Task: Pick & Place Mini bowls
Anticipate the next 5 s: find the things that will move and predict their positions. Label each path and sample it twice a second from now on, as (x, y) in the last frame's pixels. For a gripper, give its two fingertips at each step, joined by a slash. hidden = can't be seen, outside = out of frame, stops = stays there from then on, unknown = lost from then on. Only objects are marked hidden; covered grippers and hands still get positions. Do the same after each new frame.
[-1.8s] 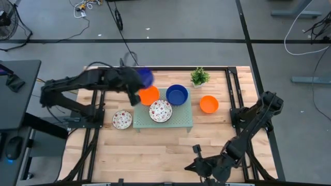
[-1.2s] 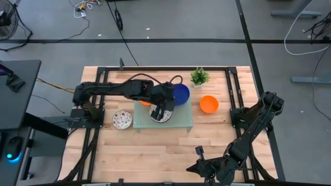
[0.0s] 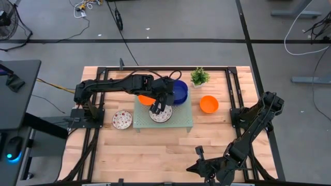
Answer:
white patterned mini bowl: (122, 120) (122, 120) (122, 120) (122, 120) (122, 120) (122, 120) (122, 120) (123, 119) (123, 118) (122, 119) (121, 110)
robot's left gripper: (171, 98)/(171, 99) (172, 98)/(171, 99) (173, 95)/(170, 102) (142, 93)/(141, 97) (126, 111)/(126, 111) (123, 121)/(123, 123) (123, 123)/(122, 130) (121, 125)/(122, 130) (122, 126)/(123, 129) (124, 128)/(124, 128) (122, 119)/(122, 119)

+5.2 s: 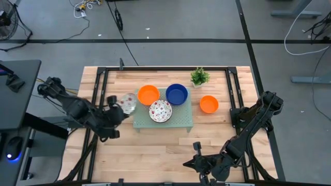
white patterned mini bowl: (127, 104) (152, 111) (160, 106) (159, 108) (160, 107) (160, 108) (158, 111) stops
robot's left gripper: (128, 116)/(128, 116) (147, 120)/(147, 120) (155, 116)/(154, 116) (154, 118)/(154, 118) (155, 117)/(154, 118) (157, 114)/(155, 117) (157, 116)/(154, 121) (157, 115)/(154, 121) (157, 116)/(152, 126) (152, 124)/(151, 125) (140, 120)/(140, 120)

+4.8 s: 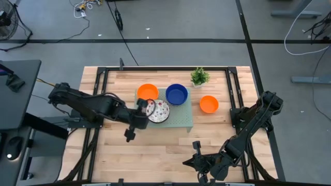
orange mini bowl: (209, 104) (209, 104) (209, 104) (209, 104) (209, 104) (209, 104) (209, 104) (208, 106) (200, 117) (185, 135) (170, 153)
robot's left gripper: (149, 121)/(149, 122) (140, 118)/(140, 118) (150, 114)/(150, 114) (150, 115)/(150, 115) (146, 117)/(145, 118) (133, 120)/(133, 120) (132, 127)/(132, 128) (132, 129)/(132, 129) (133, 131)/(133, 134) (139, 143)/(136, 149) (149, 156)/(143, 165)
robot's right gripper: (183, 163)/(183, 163) (183, 164)/(183, 163) (183, 164)/(183, 163) (183, 164)/(183, 163) (184, 160)/(184, 160) (208, 120)/(208, 120) (205, 113)/(207, 108) (204, 114)/(205, 111) (206, 130)/(207, 129) (192, 173)/(192, 173) (173, 175)/(173, 175)

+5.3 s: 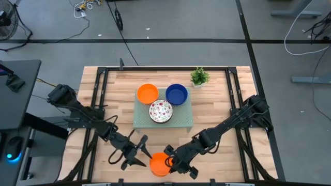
orange mini bowl: (161, 164) (158, 162) (154, 164) (146, 156) (142, 132) (145, 99) (147, 86) (148, 88) (148, 91) stops
robot's left gripper: (152, 159)/(146, 167) (151, 161)/(145, 168) (145, 168)/(144, 170) (138, 177)/(138, 177) (136, 132)/(136, 132) (141, 99)/(141, 99) (147, 97)/(147, 97) (147, 98)/(147, 98) (148, 98)/(148, 99) (148, 97)/(148, 101) (144, 98)/(144, 102)
robot's right gripper: (170, 172)/(170, 172) (166, 169)/(166, 169) (164, 168)/(163, 167) outside/(168, 183) outside stops

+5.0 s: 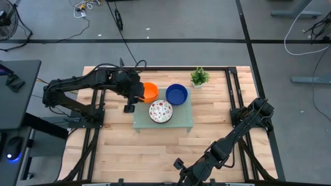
robot's left gripper: (144, 98)/(144, 102) (147, 100)/(147, 101) (146, 96)/(146, 96) (148, 99)/(147, 99) (135, 102)/(135, 102) (128, 108)/(128, 108) stops
robot's right gripper: outside outside outside outside (182, 179)/(179, 175) (186, 137)/(185, 133) (206, 116)/(206, 113) (212, 112)/(212, 111) (214, 112)/(214, 112) (209, 115)/(209, 115) (208, 115)/(208, 114)

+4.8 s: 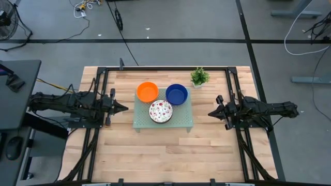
robot's left gripper: (129, 109)/(129, 109) (129, 109)/(129, 109) (129, 109)/(129, 109) (129, 109)/(129, 109) (129, 109)/(129, 109) (118, 106)/(118, 106) (122, 107)/(122, 107) (127, 112)/(127, 112) stops
robot's right gripper: (208, 115)/(208, 115) (206, 110)/(206, 110) (206, 111)/(206, 110) (206, 111)/(206, 110) (207, 109)/(207, 109) stops

